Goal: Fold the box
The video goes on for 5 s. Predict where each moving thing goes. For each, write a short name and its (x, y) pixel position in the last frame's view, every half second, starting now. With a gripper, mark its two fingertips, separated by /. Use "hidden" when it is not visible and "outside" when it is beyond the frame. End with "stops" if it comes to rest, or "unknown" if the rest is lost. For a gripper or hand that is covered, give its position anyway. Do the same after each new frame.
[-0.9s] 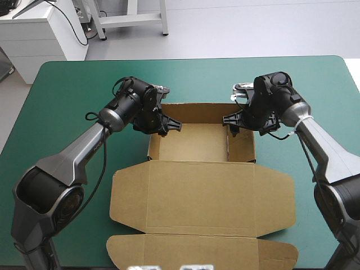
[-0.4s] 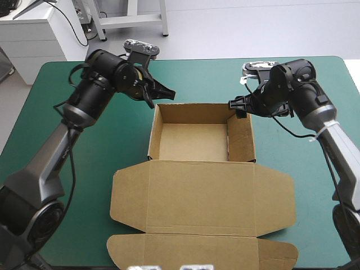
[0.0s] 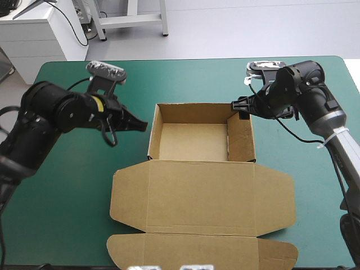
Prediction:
brown cardboard box: (202, 194) (202, 194) (200, 194) (209, 185) (243, 155) (252, 154) (234, 189) (235, 191) (236, 193) (236, 194) (239, 189)
left gripper: (125, 114)/(146, 128) (101, 182)/(106, 211) (93, 202)/(98, 237) (89, 214)/(93, 253) (89, 214)/(93, 253) (90, 214)/(93, 253) (93, 217)/(97, 254) stops
right gripper: (244, 119)/(268, 116) (237, 135)/(259, 133) (240, 141)/(252, 140) (249, 132)/(255, 131) (281, 95)/(287, 94) (292, 99)/(299, 98) (261, 126)/(272, 123) (259, 126)/(274, 121) (257, 126)/(276, 119) (254, 130)/(276, 123) (255, 136)/(277, 130)

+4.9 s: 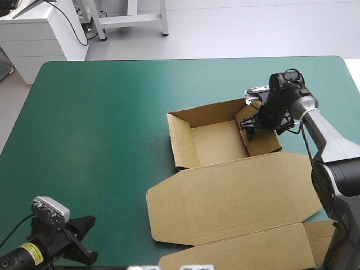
brown cardboard box: (236, 194) (251, 169) (266, 145) (315, 138) (324, 150) (322, 149) stops
left gripper: (94, 218)/(97, 255) (94, 218)/(97, 255) (94, 218)/(97, 255) (94, 218)/(97, 255) (94, 218)/(97, 255) (94, 218)/(97, 255) (94, 214)/(97, 252) (93, 209)/(97, 248) (93, 206)/(96, 247) (79, 214)/(86, 265) (78, 216)/(85, 269)
right gripper: (249, 140)/(273, 134) (278, 117)/(294, 113) (306, 93)/(314, 92) outside outside outside outside (281, 119)/(298, 105) (290, 195)/(307, 167) (289, 234)/(308, 198) (290, 243)/(309, 203)

